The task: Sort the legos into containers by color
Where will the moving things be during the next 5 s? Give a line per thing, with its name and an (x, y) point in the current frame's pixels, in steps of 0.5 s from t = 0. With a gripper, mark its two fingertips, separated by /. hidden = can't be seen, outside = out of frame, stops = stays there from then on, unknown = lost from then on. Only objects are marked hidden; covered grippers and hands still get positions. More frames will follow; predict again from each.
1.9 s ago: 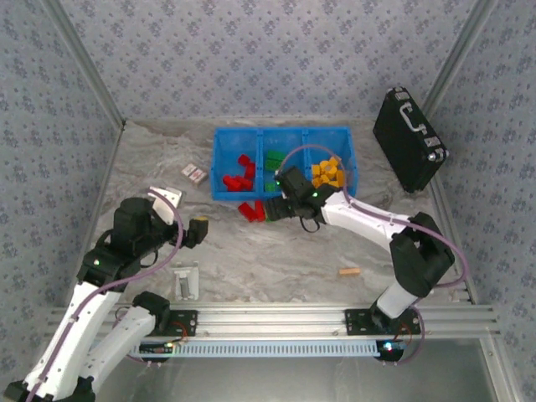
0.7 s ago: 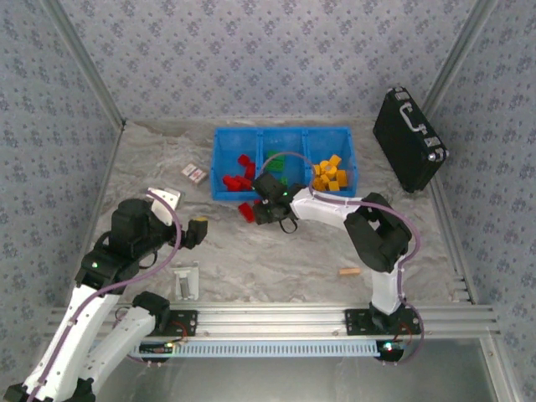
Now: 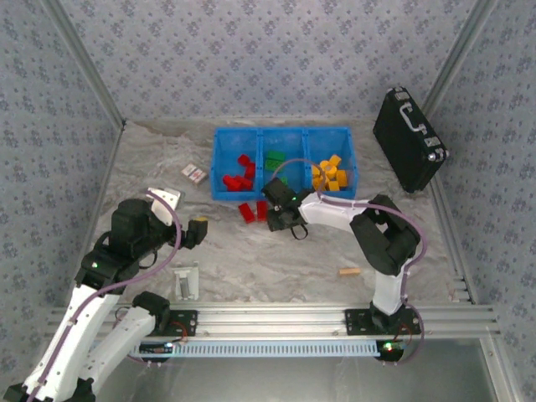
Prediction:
robot's left gripper: (174, 208)/(204, 219) (174, 208)/(204, 219) (174, 208)/(204, 219) (174, 208)/(205, 219) (174, 210)/(205, 218) (193, 206)/(224, 214) (194, 203)/(225, 210) (192, 201)/(223, 209) stops
robot's right gripper: (275, 222)/(287, 219) (272, 216)/(282, 213) (274, 217)/(281, 214) (277, 190)/(285, 188) (276, 173)/(292, 169) (281, 178)/(303, 172) (282, 217)/(307, 211) (280, 217)/(306, 213) (277, 211)/(302, 208) (280, 209)/(300, 207) (279, 208)/(296, 206)

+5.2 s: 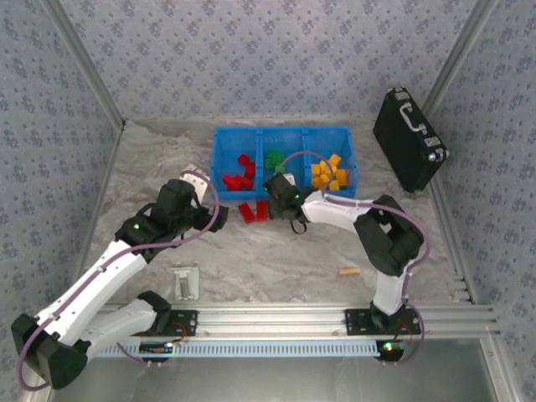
robot's left gripper: (191, 199)/(222, 208) (192, 199)/(223, 209) (192, 200)/(223, 210) (191, 201)/(222, 211) (187, 202)/(218, 211) (183, 202)/(215, 211) (182, 202)/(214, 211) (180, 206)/(212, 215) stops
robot's right gripper: (276, 208)/(293, 206) (277, 181)/(294, 179) (277, 169)/(293, 168) (274, 166)/(292, 164) (275, 164)/(298, 161) (259, 195)/(280, 190) (262, 213)/(280, 208) (260, 209)/(277, 205) (255, 205)/(271, 202) (255, 202)/(270, 200) (257, 207)/(272, 204)

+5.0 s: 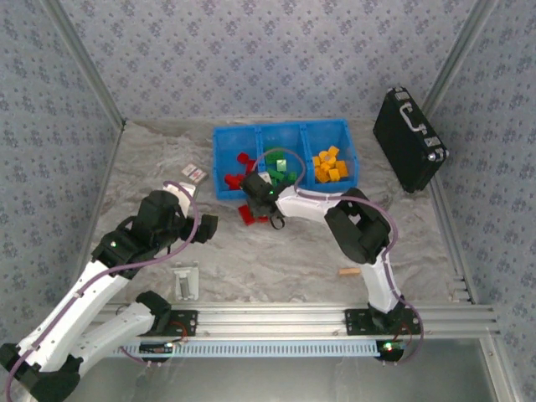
red lego brick: (262, 214) hidden hidden hidden hidden hidden (241, 166) (239, 162) stops
robot's left gripper: (180, 208)/(212, 217) (177, 208)/(210, 217) (177, 207)/(209, 217) (175, 207)/(207, 216) (171, 207)/(204, 216) (178, 209)/(210, 217) (189, 218)/(219, 224) (216, 227)/(245, 232) (234, 215)/(260, 218) (244, 217)/(261, 218) (247, 221)/(254, 221)
robot's right gripper: (257, 207)/(272, 204) (262, 214)/(272, 211) (271, 220)/(280, 218) (259, 189)/(268, 187) (248, 165)/(256, 163) (244, 157)/(251, 155) (235, 158)/(253, 153) (282, 154)/(307, 147) (336, 199)/(363, 196) (339, 217)/(365, 215) (339, 217)/(364, 216)

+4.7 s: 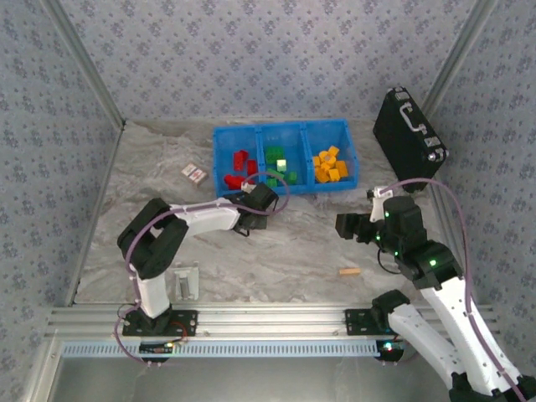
robot's left gripper: (247, 218)/(257, 219) (247, 221)/(254, 221) (242, 202)/(250, 202) (224, 158)/(232, 158) (235, 156)/(242, 156) (242, 156)/(249, 155) (239, 160)/(251, 159) (182, 136)/(202, 135) (133, 205)/(169, 200) (139, 223)/(171, 218) (144, 204)/(173, 199)
robot's right gripper: (339, 217)/(365, 216) (338, 216)/(363, 215) (333, 209)/(357, 208) (329, 209)/(353, 208) (323, 214)/(346, 213) (319, 215)/(342, 214) (320, 215)/(343, 215) (325, 208)/(352, 209) (338, 189)/(367, 191) (352, 174)/(387, 172) (338, 215)/(369, 210)

